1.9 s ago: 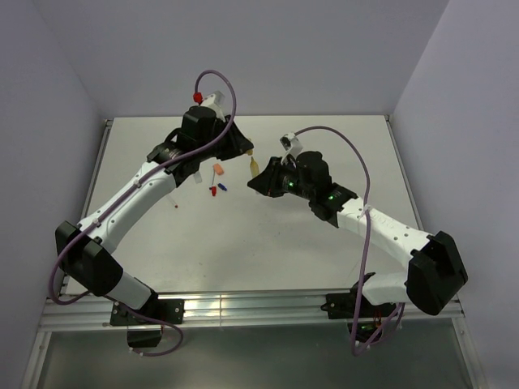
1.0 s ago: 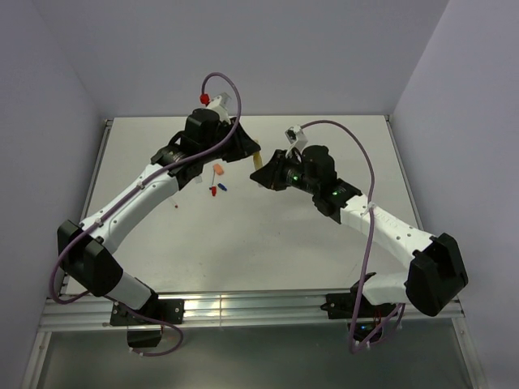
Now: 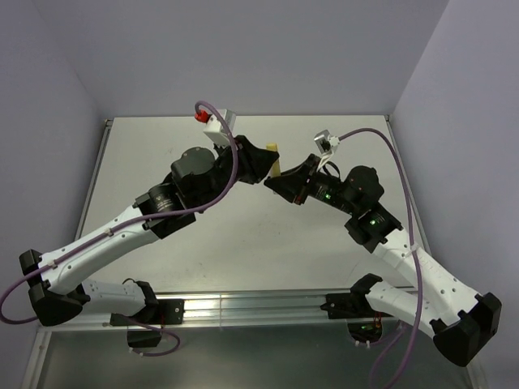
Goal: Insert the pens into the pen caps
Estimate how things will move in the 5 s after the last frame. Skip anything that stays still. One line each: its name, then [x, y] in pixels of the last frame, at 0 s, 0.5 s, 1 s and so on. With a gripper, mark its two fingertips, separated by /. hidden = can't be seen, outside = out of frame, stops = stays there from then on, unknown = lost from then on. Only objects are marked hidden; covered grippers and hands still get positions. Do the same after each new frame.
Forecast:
yellow highlighter: [275, 171] [272, 171] [268, 166] [268, 166] [270, 165] [282, 152] [273, 146] [286, 155] [296, 166] [297, 171] [298, 172]
yellow highlighter cap: [272, 152] [268, 152] [264, 148] [264, 146] [267, 146] [284, 132] [273, 125] hidden hidden hidden hidden
robot's left gripper: [272, 154]/[278, 155] [270, 156]/[276, 156] [265, 152]/[272, 152] [265, 152]/[272, 152] [262, 155]/[269, 155] [219, 154]/[237, 160] [212, 160]/[231, 168] [224, 160]/[244, 166] [223, 166]/[242, 169] [223, 166]/[241, 167] [199, 152]/[213, 147]
robot's right gripper: [266, 178]/[267, 176] [263, 178]/[265, 176] [259, 174]/[261, 172] [259, 173]/[261, 171] [259, 176]/[261, 174] [269, 166]/[271, 164] [263, 172]/[264, 169] [280, 149]/[283, 149] [295, 174]/[298, 175] [291, 174]/[301, 176] [294, 169]/[306, 172]

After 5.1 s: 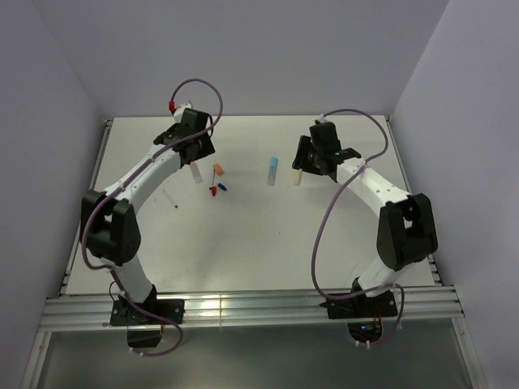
orange highlighter with grey barrel: [195, 171] [195, 171] [195, 171] [196, 171] [209, 165] [231, 156] [250, 163] [255, 162] [259, 162] [268, 161] [279, 162]
robot's left gripper: [195, 155]/[207, 150] [185, 160]/[196, 155] [187, 163]/[198, 159] [189, 170]/[198, 166] [189, 170]/[194, 168] [227, 147]/[233, 145] [247, 154]/[253, 153] [251, 154]/[257, 152] [252, 155]/[258, 153] [219, 136]/[231, 129] [208, 153]/[216, 149]
robot's right gripper: [293, 166]/[306, 169] [291, 167]/[304, 170] [290, 168]/[302, 171] [290, 168]/[302, 170] [278, 169]/[289, 171] [256, 170]/[266, 169] [250, 166]/[259, 165] [249, 165]/[255, 166] [251, 167]/[252, 167] [262, 167]/[265, 167] [274, 167]/[276, 167]

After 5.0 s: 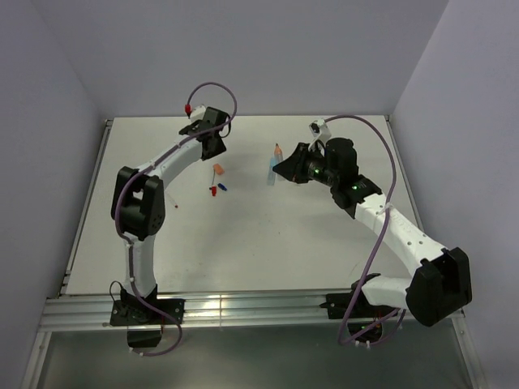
orange highlighter cap: [218, 169] [218, 169] [218, 169] [218, 170] [221, 174] [226, 176] [228, 176] [228, 176] [228, 176] [228, 176] [228, 169]
robot's left gripper: [209, 155]/[217, 151] [211, 164]/[219, 160] [211, 160]/[217, 158] [215, 163]/[215, 163] [214, 172]/[214, 172] [222, 176]/[222, 176] [218, 178]/[221, 177] [221, 168]/[230, 164] [221, 173]/[230, 170] [222, 175]/[231, 172] [228, 174]/[229, 173]

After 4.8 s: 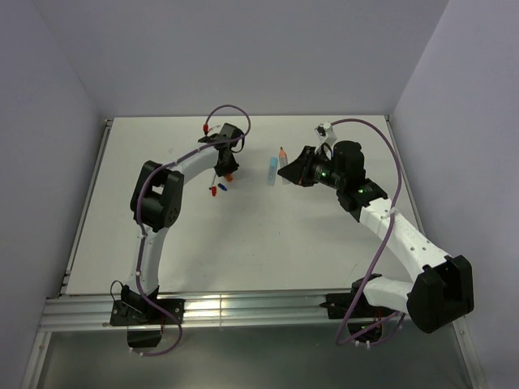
orange highlighter with grey barrel: [285, 165] [279, 169] [260, 169] [253, 166] [250, 165] [252, 163] [253, 161] [258, 166] [264, 172] [270, 173] [270, 177]
orange highlighter cap: [229, 176] [227, 153] [228, 129] [238, 135] [243, 137] [246, 138] [249, 141] [255, 149] [260, 153] [266, 154] [267, 157]
robot's left gripper: [225, 175]/[230, 173] [226, 155]/[228, 154] [227, 123]/[229, 122] [238, 128]/[240, 127] [243, 129]/[244, 128] [245, 130]/[247, 129] [248, 132]/[250, 131] [254, 138]/[256, 138] [260, 146]/[262, 146] [268, 148]/[271, 148] [269, 153]/[273, 153]
robot's right gripper: [280, 171]/[282, 171] [275, 174]/[277, 174] [253, 174]/[255, 173] [246, 173]/[248, 172] [245, 171]/[247, 170] [247, 169]/[249, 168] [249, 166]/[252, 165] [253, 169]/[255, 169] [258, 177]/[260, 176] [264, 178]/[265, 176] [265, 181]/[267, 179]

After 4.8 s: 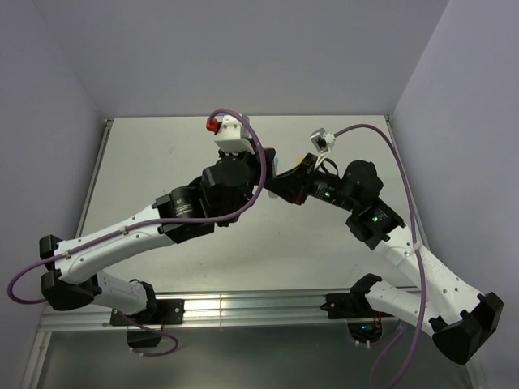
orange highlighter with grey barrel: [271, 175] [269, 180] [272, 186] [264, 173] [258, 166] [259, 174] [266, 174] stops
orange highlighter cap: [268, 156] [266, 161] [271, 166] [264, 158] [258, 155] [257, 164] [266, 164] stops
robot's left gripper: [270, 152]/[273, 152] [267, 158]/[270, 158] [270, 160]/[273, 160] [265, 136]/[268, 136] [259, 153]/[261, 153] [256, 158]/[261, 158] [252, 158]/[262, 158] [211, 153]/[218, 151] [156, 197]/[162, 192] [162, 195]/[168, 190] [164, 195]/[168, 192]
robot's right gripper: [265, 180]/[267, 178] [262, 186]/[264, 184] [261, 180]/[266, 176] [280, 173]/[296, 169] [290, 175]/[307, 172] [292, 175]/[309, 173] [292, 176]/[309, 173] [291, 177]/[307, 174] [288, 180]/[303, 177] stops

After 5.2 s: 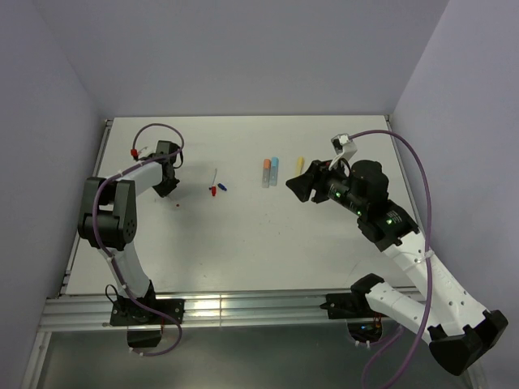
thin white pen with red end: [171, 198] [183, 186] [249, 174] [265, 176] [269, 176] [274, 175] [280, 178] stops
robot's left gripper: [166, 193]/[166, 193] [180, 179]/[180, 179] [246, 161]/[246, 161] [263, 163]/[263, 163] [264, 164]/[268, 162] [227, 148]/[242, 141] [202, 174]/[210, 171] [208, 186]/[214, 186] [210, 187]/[215, 186] stops
robot's right gripper: [287, 181]/[301, 178] [271, 189]/[282, 185] [255, 185]/[264, 183] [256, 179]/[263, 178] [261, 176]/[262, 176] [266, 177]/[267, 177] [272, 179]/[273, 179] stops

